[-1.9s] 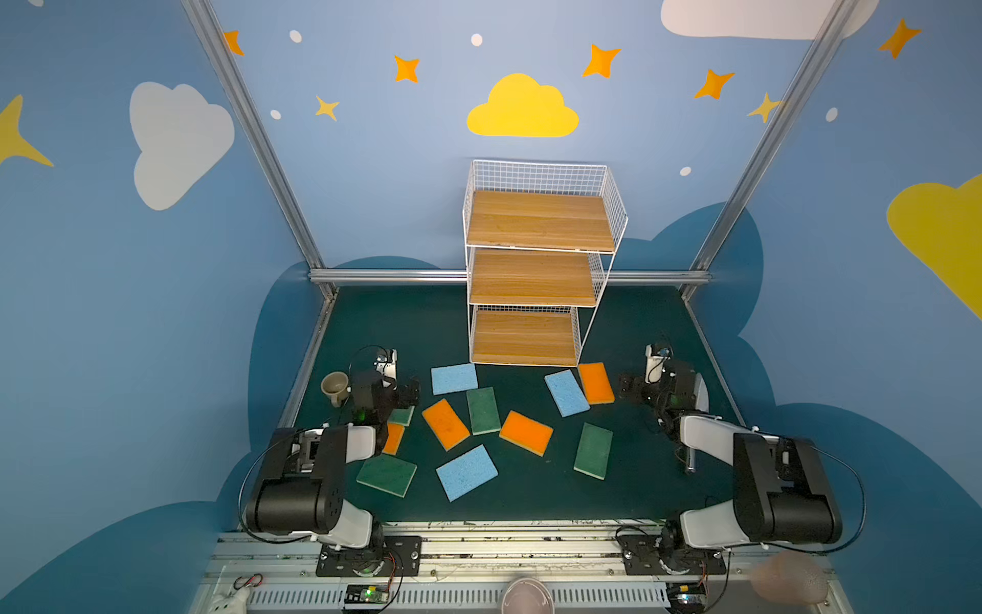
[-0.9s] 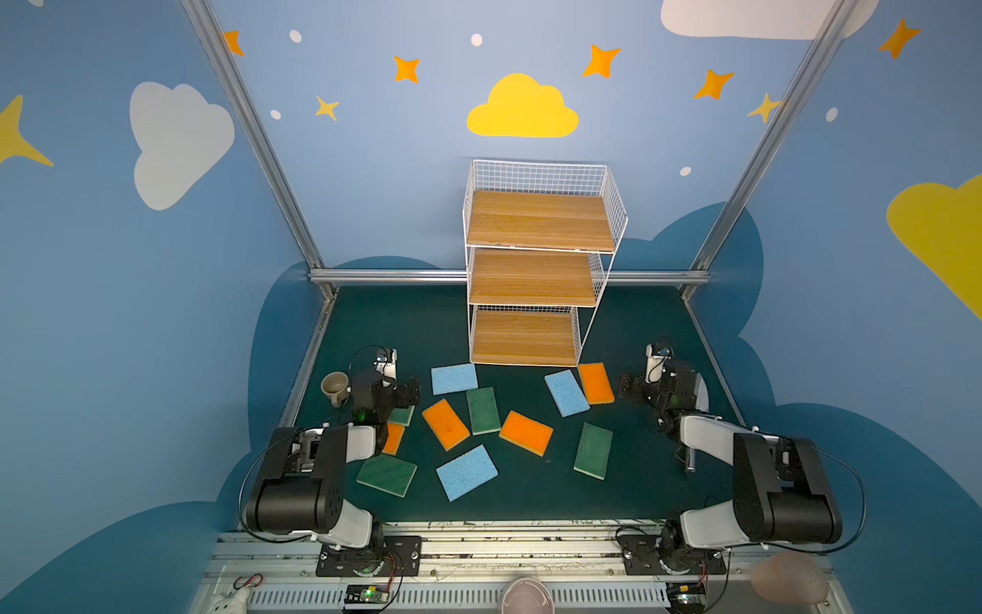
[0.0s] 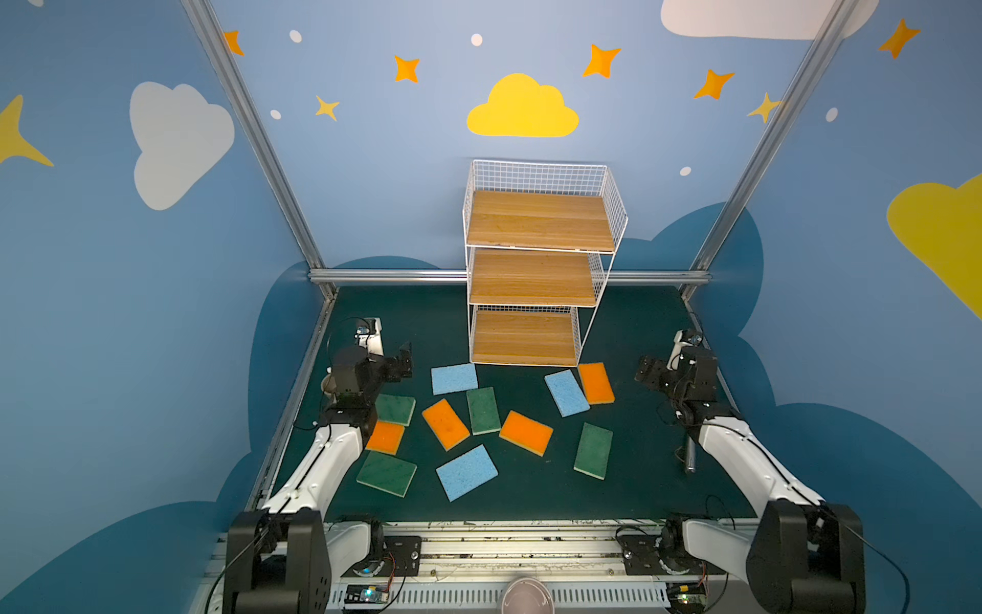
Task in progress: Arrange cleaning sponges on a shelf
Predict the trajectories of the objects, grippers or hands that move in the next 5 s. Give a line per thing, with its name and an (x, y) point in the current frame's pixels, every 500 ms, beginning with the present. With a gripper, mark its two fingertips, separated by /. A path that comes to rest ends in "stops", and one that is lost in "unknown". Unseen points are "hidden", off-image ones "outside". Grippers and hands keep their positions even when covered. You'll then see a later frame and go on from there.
orange sponge: (445, 424) (445, 424) (445, 424) (447, 421) (448, 422) (449, 421) (451, 421) (467, 407) (489, 398) (498, 391) (502, 388)
left gripper: (408, 347)/(410, 375) (474, 376)/(474, 405) (483, 421)/(480, 445) (471, 413)/(472, 435) (464, 406)/(467, 426) (464, 403)/(466, 420) (464, 404)/(465, 418) (476, 397)/(477, 409) (498, 388)/(499, 401) (508, 381)/(507, 394) (509, 376)/(508, 394)
right gripper: (641, 359)/(637, 379) (629, 376)/(626, 399) (592, 411)/(589, 430) (580, 412)/(578, 432) (574, 413)/(573, 432) (571, 413)/(571, 431) (573, 413)/(573, 431) (552, 413)/(553, 426) (520, 406)/(523, 417) (508, 404)/(511, 413) (509, 403)/(512, 411)

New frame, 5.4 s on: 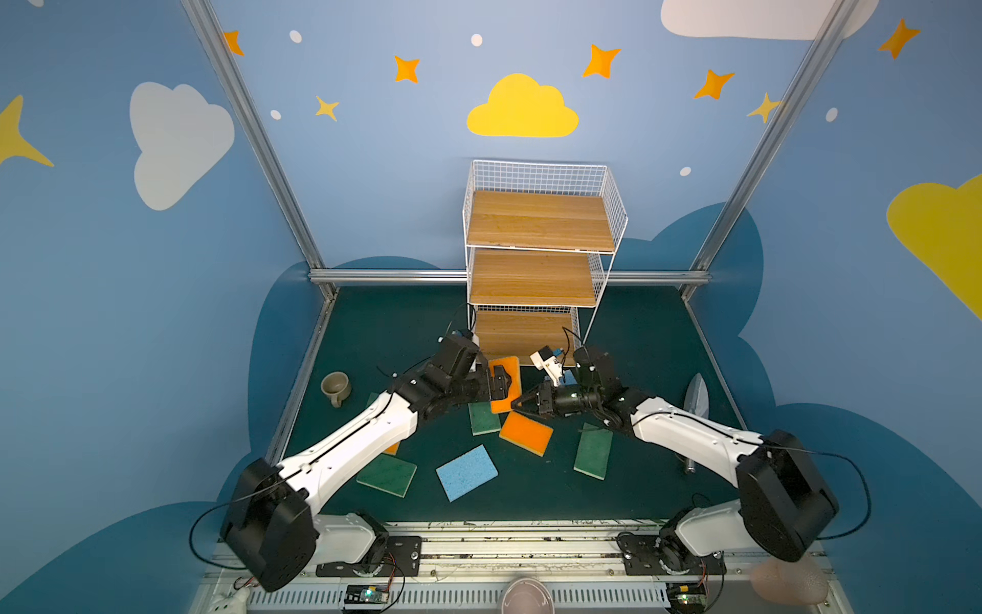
orange sponge: (505, 385) (513, 368) (519, 325) (510, 344) (502, 363) (497, 368) (496, 361) (495, 344) stops
left gripper: (509, 373)/(508, 396) (466, 387)/(466, 416) (457, 407)/(457, 436) (458, 410)/(458, 439) (459, 413)/(459, 442) stops
right gripper: (513, 402)/(514, 408) (520, 387)/(522, 393) (522, 347)/(523, 353) (515, 364)/(516, 370) (508, 380)/(509, 386) (504, 383)/(505, 389) (501, 373)/(503, 379) (499, 354)/(501, 360) (494, 349)/(496, 354) (493, 348)/(497, 355) (495, 349)/(503, 360)

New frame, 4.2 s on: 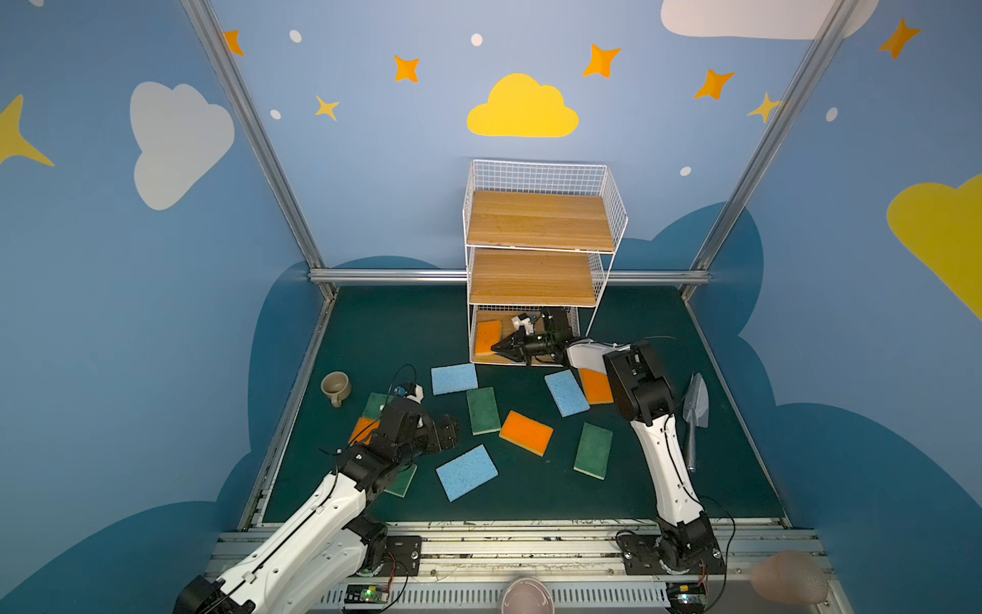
right gripper: (493, 347)/(494, 352) (494, 348)/(500, 357) (495, 350)/(505, 363) (499, 355)/(511, 367) (505, 359)/(511, 365) (505, 356)/(509, 362) (505, 358)/(509, 363) (505, 359)/(508, 364) (506, 355)/(509, 360) (508, 352)/(511, 356) (496, 349)/(499, 354)

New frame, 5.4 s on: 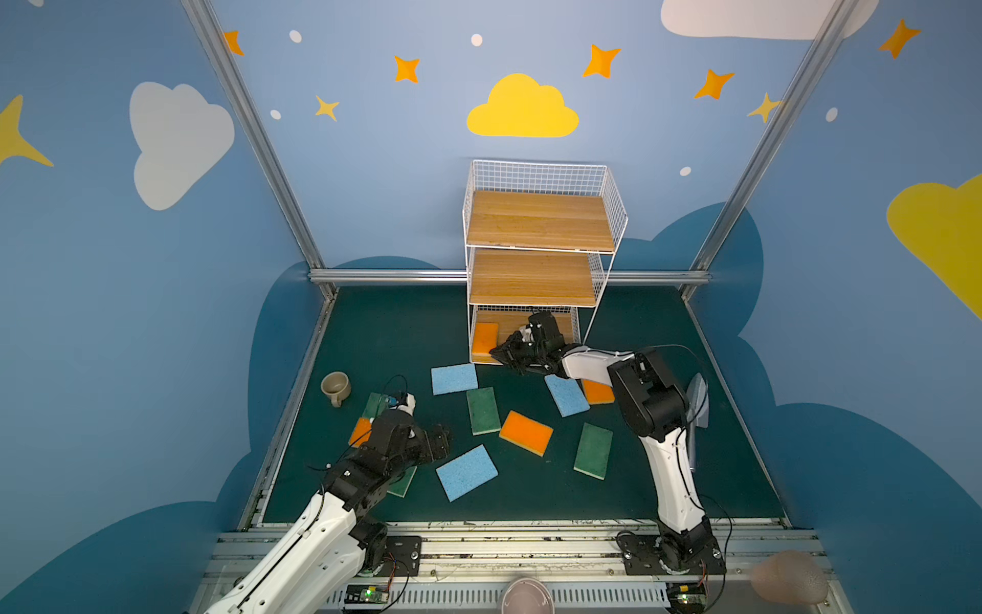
left gripper: (447, 427)/(447, 456) (447, 427)/(447, 456) (447, 427)/(448, 454) (485, 421)/(485, 448) (503, 409)/(500, 434) (521, 397)/(516, 420) (524, 398)/(517, 420) (512, 408)/(507, 432) (507, 407)/(502, 433) (491, 414)/(488, 441) (474, 423)/(473, 451)
right gripper: (489, 352)/(493, 356) (488, 347)/(496, 362) (494, 359)/(505, 376) (535, 378)/(539, 391) (541, 411)/(540, 426) (547, 445)/(541, 460) (547, 445)/(542, 459) (551, 423)/(545, 435) (552, 414)/(546, 425) (549, 421)/(552, 434) (541, 435)/(550, 448)

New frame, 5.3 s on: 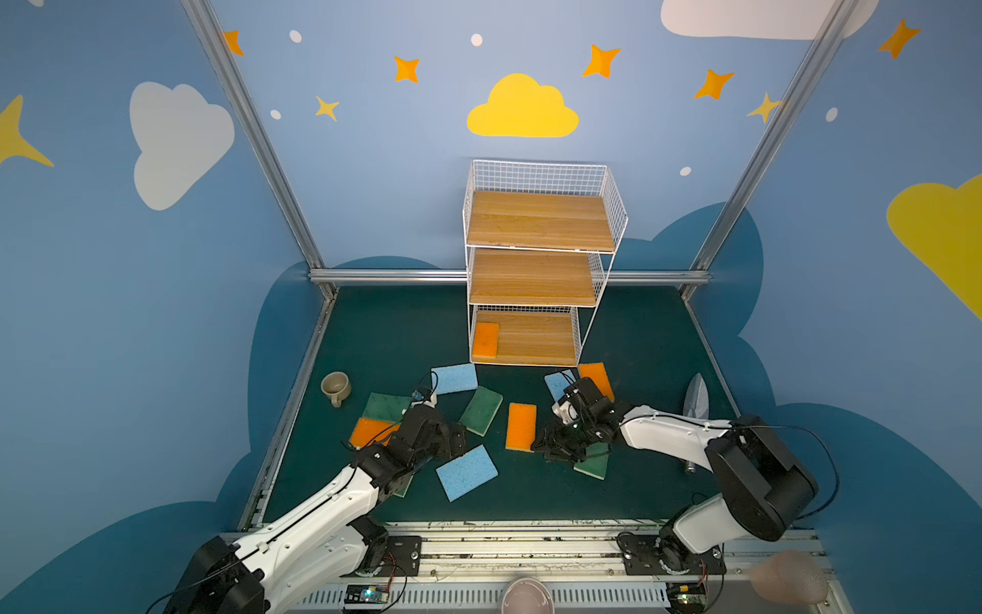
orange sponge: (522, 427) (521, 426) (520, 425) (519, 424) (519, 398) (519, 372) (520, 356) (525, 356) stops
left gripper: (465, 428)/(463, 456) (460, 425)/(459, 453) (456, 422)/(455, 450) (451, 419)/(451, 447) stops
right gripper: (534, 445)/(545, 457) (532, 443)/(541, 453) (531, 441)/(537, 449) (529, 439)/(532, 445) (529, 412)/(532, 419) (528, 386)/(531, 392) (530, 369)/(533, 375) (534, 368)/(537, 374) (539, 367)/(542, 372) stops

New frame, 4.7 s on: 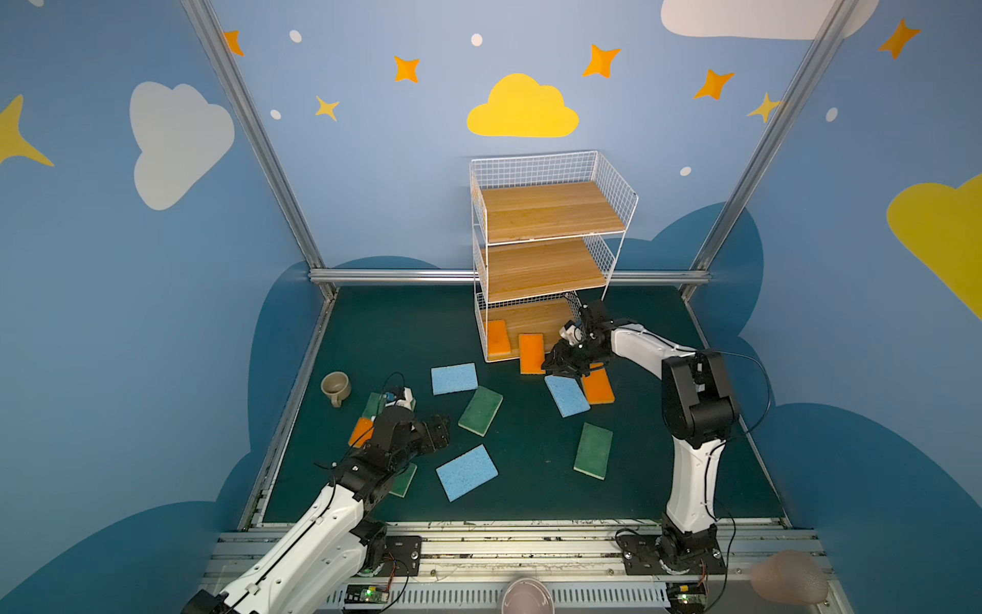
orange sponge: (531, 353) (531, 353) (531, 353) (531, 353) (531, 353) (531, 353) (531, 353) (532, 347) (526, 328) stops
blue sponge: (566, 393) (566, 393) (571, 395) (579, 398) stops
right gripper: (542, 365)/(548, 373) (539, 365)/(546, 373) (539, 367)/(547, 375) (540, 367)/(547, 375) (540, 367)/(548, 374) (540, 367)/(547, 373) (541, 367)/(546, 373) (545, 362)/(548, 367) (539, 345)/(542, 350) stops

